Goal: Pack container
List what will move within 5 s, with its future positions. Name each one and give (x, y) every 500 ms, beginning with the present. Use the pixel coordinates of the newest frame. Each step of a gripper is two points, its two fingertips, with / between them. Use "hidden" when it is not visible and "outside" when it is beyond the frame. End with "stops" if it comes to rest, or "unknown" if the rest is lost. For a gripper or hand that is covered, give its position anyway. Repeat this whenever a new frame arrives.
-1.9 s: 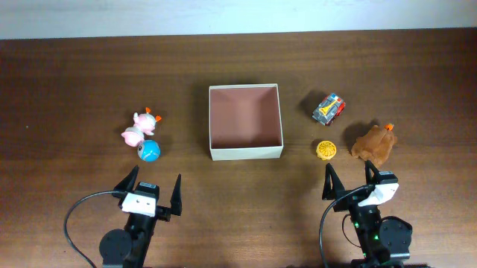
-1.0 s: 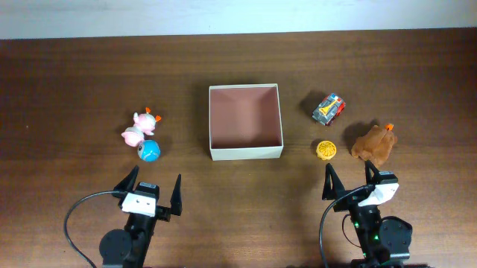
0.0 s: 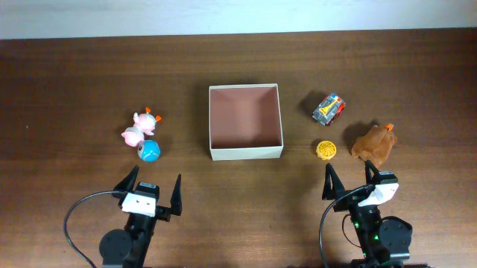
grey and red toy truck: (329, 109) (329, 109) (329, 109) (329, 109) (329, 109) (329, 109) (329, 109) (329, 109) (332, 107) (314, 83) (269, 79)
robot's right gripper: (330, 165)/(364, 162) (330, 165)/(364, 162) (332, 160)/(367, 156) (327, 74)/(365, 78) (321, 86)/(350, 104) (317, 96)/(342, 116) (311, 111)/(336, 127) (316, 114)/(333, 123) (319, 116)/(335, 121) (307, 92)/(325, 95) (253, 96)/(267, 94)

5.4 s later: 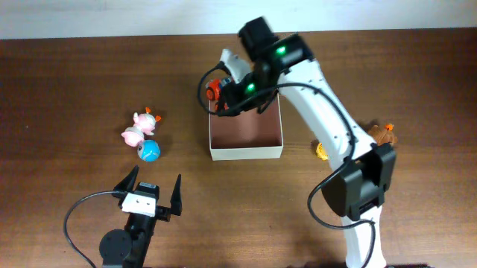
grey and red toy truck: (222, 90) (228, 100) (225, 107) (222, 113) (223, 116) (224, 117) (222, 114) (220, 111) stops
robot's right gripper: (219, 113)/(235, 106) (224, 118)/(241, 116) (217, 122)/(235, 120) (210, 120)/(232, 118) (211, 115)/(234, 112) (233, 127)/(238, 126) (231, 132)/(236, 131) (236, 128)/(241, 127) (235, 114)/(240, 113) (227, 114)/(232, 112) (236, 102)/(241, 100)

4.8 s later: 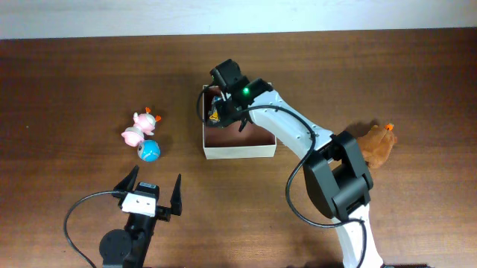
robot's right gripper: (230, 110)/(235, 108) (239, 98)/(243, 96) (224, 99)/(227, 98) (220, 106)/(233, 102) (235, 102)/(251, 98) (256, 100)/(268, 99) (261, 102)/(273, 103) (260, 101)/(274, 103) (271, 81)/(294, 83) (366, 66)/(394, 76) (381, 124)/(406, 137)

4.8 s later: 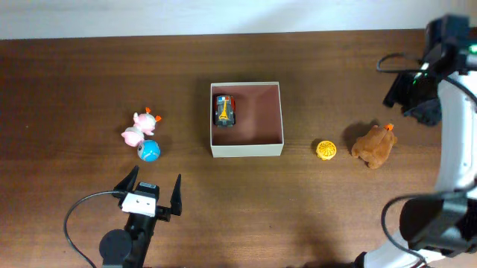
brown plush animal: (374, 145) (374, 145) (373, 147) (371, 148) (335, 95) (279, 95) (263, 109) stops
robot's right gripper: (389, 105)/(414, 117) (379, 129)/(403, 141) (376, 139)/(383, 142) (376, 143)/(376, 143) (350, 87)/(350, 87) (273, 88)/(274, 88) (266, 104)/(266, 104) (254, 102)/(275, 98) (246, 114)/(250, 113) (238, 119)/(239, 119) (255, 111)/(256, 111)

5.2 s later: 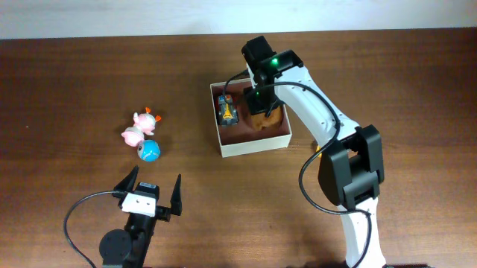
robot's right gripper: (260, 107)/(261, 107) (254, 98)/(255, 98) (297, 102)/(298, 102) (304, 125)/(305, 125) (285, 127)/(285, 127) (282, 126)/(289, 126) (304, 128)/(334, 127) (311, 146)/(341, 146) (308, 158)/(336, 158) (315, 152)/(335, 153) (321, 152)/(333, 152)

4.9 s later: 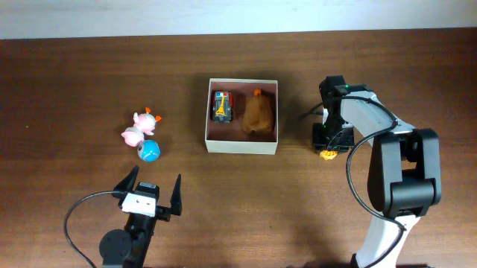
round yellow toy: (328, 151) (323, 130) (277, 82) (246, 89) (238, 95) (239, 104) stops
robot's left gripper: (139, 167)/(178, 175) (139, 167)/(178, 175) (139, 167)/(178, 175) (139, 167)/(178, 175) (139, 167)/(178, 175) (139, 167)/(178, 175) (139, 167)/(178, 175) (138, 164)/(178, 173) (115, 150)/(159, 155) (144, 142)/(179, 147) (143, 144)/(177, 145)
robot's right gripper: (321, 152)/(333, 152) (316, 132)/(328, 133) (270, 86)/(281, 85) (233, 90)/(244, 87) (228, 96)/(249, 91) (233, 101)/(264, 96) (341, 78)/(380, 89) (370, 80)/(407, 98) stops

